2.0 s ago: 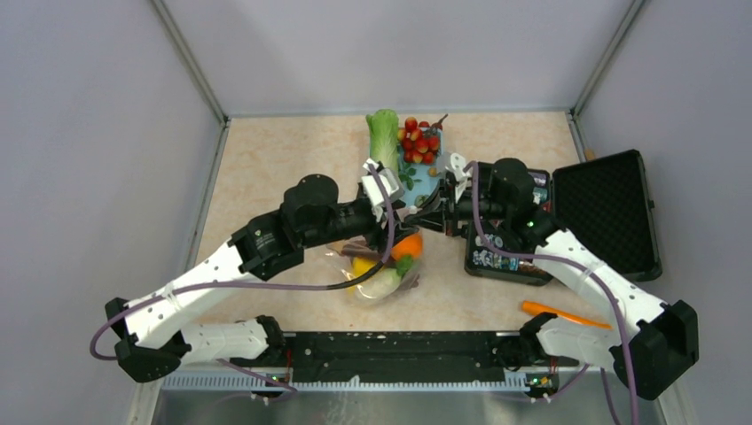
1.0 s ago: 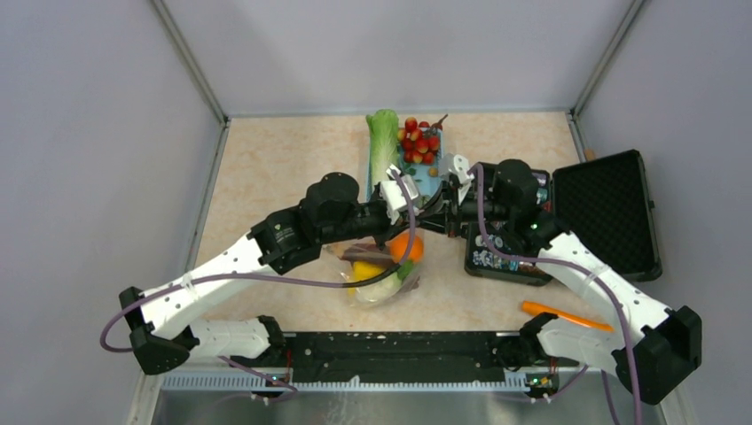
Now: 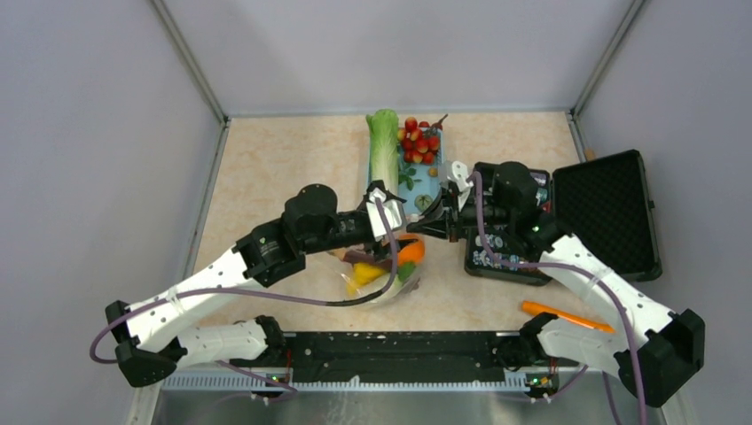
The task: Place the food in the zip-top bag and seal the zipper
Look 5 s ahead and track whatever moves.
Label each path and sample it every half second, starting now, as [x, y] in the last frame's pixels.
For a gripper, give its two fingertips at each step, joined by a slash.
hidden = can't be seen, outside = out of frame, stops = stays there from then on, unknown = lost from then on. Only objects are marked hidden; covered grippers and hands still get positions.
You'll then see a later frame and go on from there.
robot's left gripper: [407, 204]/[417, 239] [418, 212]/[421, 227] [419, 222]/[419, 222] [409, 222]/[409, 222] [406, 226]/[406, 226] [405, 227]/[405, 227] [398, 226]/[398, 226] [393, 220]/[393, 220] [390, 220]/[390, 220] [388, 222]/[388, 222] [390, 227]/[390, 227]
robot's right gripper: [406, 228]/[406, 228] [408, 231]/[408, 231] [408, 227]/[408, 227] [408, 228]/[408, 228] [408, 230]/[408, 225] [406, 226]/[406, 226] [398, 222]/[398, 222] [397, 217]/[397, 217] [396, 217]/[396, 216] [395, 219]/[395, 218] [386, 231]/[389, 219]

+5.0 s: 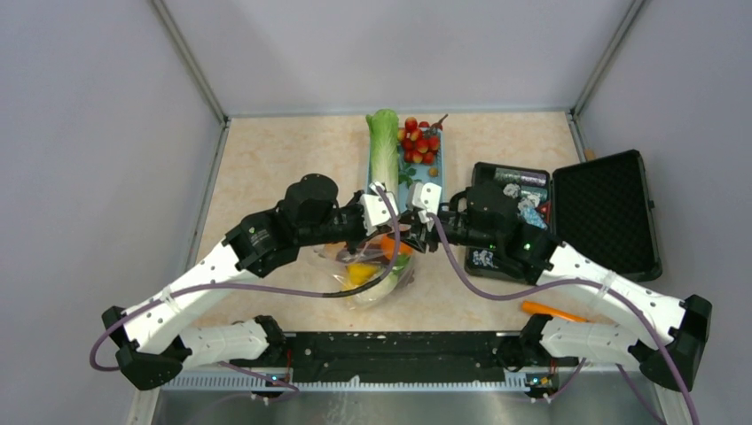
clear zip-top bag of toy food: [371, 262] [371, 262] [371, 261] [370, 262] [367, 263] [367, 263] [370, 260] [379, 251] [381, 245] [379, 242] [370, 244]
robot's left gripper: [390, 228]/[390, 228] [389, 230]/[390, 230] [389, 224]/[389, 224] [378, 222]/[378, 222] [381, 228]/[381, 228] [384, 230]/[384, 230] [364, 227]/[364, 227] [337, 229]/[337, 229] [323, 229]/[324, 229] [299, 224]/[312, 234] [259, 204]/[300, 221]
robot's right gripper: [387, 233]/[390, 221] [388, 229]/[389, 225] [390, 220]/[390, 220] [391, 216]/[391, 216] [384, 237]/[389, 213] [384, 228]/[384, 228] [396, 213]/[396, 213] [416, 203]/[416, 203] [418, 196]/[418, 196] [418, 193]/[418, 193] [404, 197]/[404, 197]

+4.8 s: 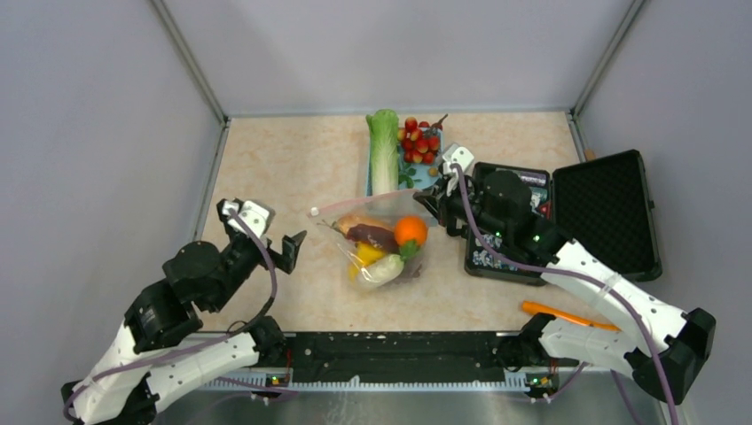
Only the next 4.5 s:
clear zip-top bag of toy food: [378, 241] [351, 251] [360, 265] [374, 276] [421, 273] [414, 272] [418, 267] stops
robot's left gripper: [266, 208]/[305, 230] [218, 202]/[264, 204] [220, 194]/[267, 198] [273, 195]/[316, 206] [331, 226]/[364, 241] [333, 225]/[367, 236] [314, 215]/[350, 220] [288, 206]/[323, 201] [269, 211]/[300, 196] [261, 213]/[290, 194]
robot's right gripper: [415, 193]/[415, 193] [360, 205]/[360, 205] [367, 230]/[367, 230] [430, 238]/[430, 238] [447, 213]/[447, 213] [409, 220]/[410, 220] [440, 177]/[473, 169] [482, 199]/[516, 204] [490, 208]/[524, 216] [488, 209]/[520, 216]

